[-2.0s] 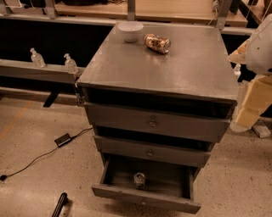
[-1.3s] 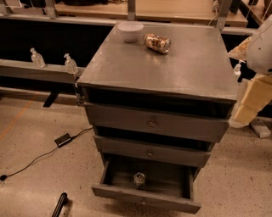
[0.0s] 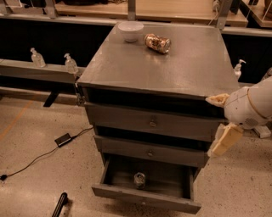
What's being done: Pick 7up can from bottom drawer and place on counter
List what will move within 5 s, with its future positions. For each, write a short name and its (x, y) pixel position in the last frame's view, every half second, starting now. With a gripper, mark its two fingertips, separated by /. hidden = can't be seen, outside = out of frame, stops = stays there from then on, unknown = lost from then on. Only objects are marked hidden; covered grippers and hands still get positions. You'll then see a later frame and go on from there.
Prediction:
gripper: (206, 99)/(210, 155) (192, 112)/(188, 165) (177, 125)/(167, 175) (174, 126)/(164, 177) (165, 136)/(156, 184) (159, 144)/(150, 190) (156, 147)/(147, 192) (160, 152)/(154, 194) (162, 159)/(157, 194) (161, 165)/(158, 192) (161, 172)/(159, 190)

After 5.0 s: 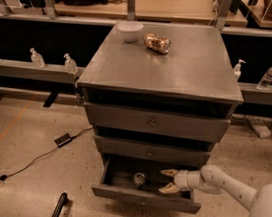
gripper: (161, 172)/(159, 190) (158, 173)/(156, 190) (154, 171)/(153, 189) (150, 170)/(148, 187) (149, 171)/(145, 189) (147, 171)/(143, 189) (146, 169)/(143, 185) (146, 168)/(142, 184) (144, 168)/(141, 184) (143, 169)/(139, 184) (142, 169)/(138, 184)

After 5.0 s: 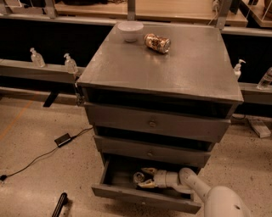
silver 7up can: (139, 180) (138, 179) (137, 179) (147, 176) (156, 172) (161, 174) (159, 172) (161, 165) (159, 157) (155, 134) (155, 118)
gripper: (142, 169)/(138, 184) (139, 170)/(137, 182) (138, 171)/(136, 183) (147, 167)/(145, 180) (157, 163)/(155, 178) (162, 165)/(160, 180) (160, 163)/(158, 178) (162, 154)/(160, 171) (159, 145)/(159, 164) (155, 120)/(156, 141) (155, 103)/(157, 125)

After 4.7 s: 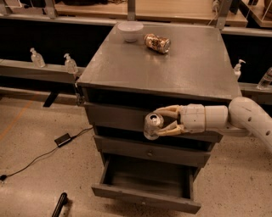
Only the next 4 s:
silver 7up can: (153, 126) (155, 114) (157, 101) (158, 89) (156, 75) (159, 68) (162, 65) (164, 65) (163, 62)
gripper: (154, 112)/(155, 133) (156, 99)/(158, 120) (158, 85)/(161, 108) (160, 71)/(163, 94) (162, 56)/(164, 79) (163, 50)/(165, 72) (166, 49)/(167, 68) (167, 49)/(167, 66) (166, 47)/(165, 64)

